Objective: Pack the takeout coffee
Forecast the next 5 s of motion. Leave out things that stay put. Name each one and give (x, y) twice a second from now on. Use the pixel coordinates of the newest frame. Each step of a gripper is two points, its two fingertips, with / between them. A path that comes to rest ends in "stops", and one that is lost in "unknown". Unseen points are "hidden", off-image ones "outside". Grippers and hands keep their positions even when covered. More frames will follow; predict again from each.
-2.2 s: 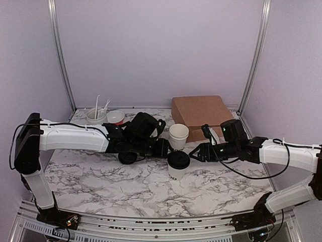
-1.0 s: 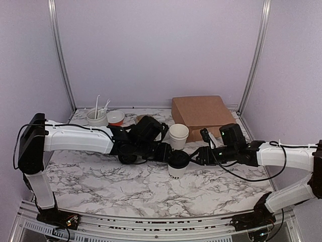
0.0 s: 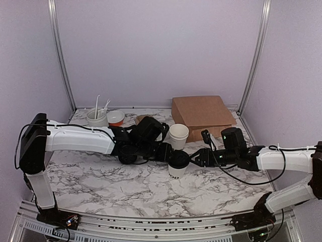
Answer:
robot's left gripper: (166, 156)/(174, 157) (166, 156)/(174, 157) (166, 156)/(175, 157) (167, 156)/(175, 157) (167, 156)/(175, 157) (166, 155)/(174, 156) (166, 155)/(174, 157) (167, 156)/(175, 157) (168, 156)/(175, 158) (167, 156)/(175, 158) (158, 149)/(166, 150)
robot's right gripper: (189, 159)/(196, 160) (189, 160)/(196, 161) (189, 151)/(197, 152) (186, 153)/(193, 155) (187, 156)/(194, 158) (185, 164)/(192, 166) (188, 154)/(195, 156) (185, 158)/(191, 160) (186, 165)/(192, 167) (188, 154)/(195, 156) (180, 152)/(187, 152)

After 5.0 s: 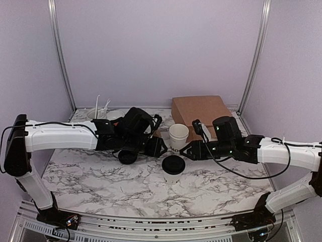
white coffee cup with black lid: (173, 169) (173, 169) (173, 169) (175, 169) (177, 169) (178, 169) (180, 169) (181, 169) stops
robot's left gripper: (158, 149)/(166, 150) (155, 166)/(160, 166) (159, 166)/(165, 165) (161, 167)/(166, 166) (163, 168)/(168, 166) (163, 166)/(169, 165) (165, 162)/(171, 161) (164, 161)/(170, 161) (166, 165)/(172, 165) stops
robot's right gripper: (180, 152)/(187, 152) (174, 157)/(180, 157) (174, 156)/(179, 156) (174, 159)/(179, 158) (174, 159)/(179, 158) (175, 159)/(179, 158) (176, 158)/(182, 158) (177, 154)/(182, 153) (181, 156)/(186, 156) stops

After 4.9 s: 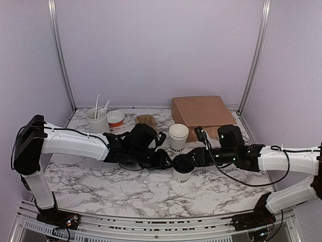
robot's left gripper: (167, 166)/(173, 165) (168, 158)/(174, 157) (179, 155)/(179, 155) (179, 158)/(179, 158) (179, 158)/(179, 158) (176, 154)/(176, 154) (175, 154)/(175, 154) (173, 156)/(173, 156) stops
robot's right gripper: (182, 158)/(187, 158) (188, 152)/(188, 152) (187, 150)/(187, 150) (188, 155)/(188, 155) (187, 154)/(187, 154) (182, 151)/(182, 151) (183, 148)/(183, 148) (182, 154)/(182, 154) (180, 146)/(180, 146) (175, 152)/(175, 152) (179, 145)/(179, 145)

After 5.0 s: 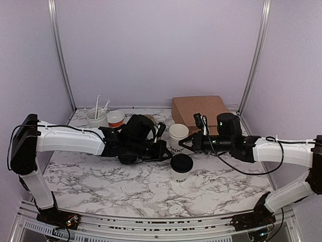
robot's left gripper: (171, 156)/(171, 156) (173, 156)/(173, 156) (182, 148)/(182, 148) (177, 159)/(177, 159) (177, 159)/(177, 159) (177, 159)/(177, 159) (169, 138)/(172, 136) (131, 139)/(147, 135) (125, 140)/(143, 137) (125, 140)/(143, 137) (127, 141)/(144, 139)
robot's right gripper: (179, 143)/(179, 143) (182, 160)/(182, 160) (182, 160)/(182, 160) (184, 159)/(184, 159) (185, 142)/(185, 142) (185, 157)/(185, 157) (182, 138)/(191, 140) (175, 158)/(192, 153) (174, 161)/(192, 154) (174, 163)/(190, 156) (175, 165)/(190, 158)

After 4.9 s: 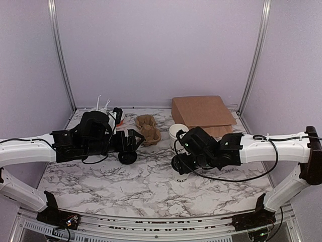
white coffee cup with black lid: (182, 168) (184, 167) (210, 159) (232, 153) (244, 152) stops
robot's left gripper: (126, 141)/(144, 139) (127, 141)/(145, 139) (127, 141)/(145, 139) (127, 141)/(145, 139) (127, 141)/(145, 139) (127, 141)/(145, 139) (127, 141)/(145, 139) (124, 142)/(142, 140) (125, 142)/(142, 140) (122, 133)/(138, 130) (123, 127)/(138, 123)
robot's right gripper: (175, 164)/(190, 157) (177, 163)/(192, 157) (197, 151)/(212, 148) (235, 144)/(249, 145) (241, 145)/(255, 148) (240, 142)/(257, 146) (234, 135)/(251, 138) (212, 142)/(229, 142) (223, 120)/(237, 127) (226, 107)/(237, 116) (231, 106)/(238, 114)

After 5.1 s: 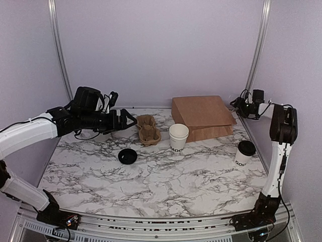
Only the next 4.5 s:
brown paper bag: (203, 117) (203, 117) (202, 118) (205, 114) (205, 101) (197, 95) (187, 90) (185, 115) (195, 146) (175, 169)
robot's left gripper: (121, 127)/(137, 122) (122, 127)/(137, 122) (123, 124)/(138, 119) (123, 125)/(138, 120) (123, 126)/(139, 121) (121, 124)/(137, 120) (109, 121)/(126, 115) (111, 136)/(127, 128) (121, 166)/(140, 160) (124, 173)/(144, 168)
robot's right gripper: (230, 104)/(236, 111) (222, 108)/(228, 115) (223, 111)/(224, 113) (227, 103)/(228, 103) (222, 83)/(222, 83) (218, 57)/(218, 57) (211, 45)/(211, 45) (213, 77)/(213, 77) (211, 122)/(211, 122) (170, 149)/(171, 149)

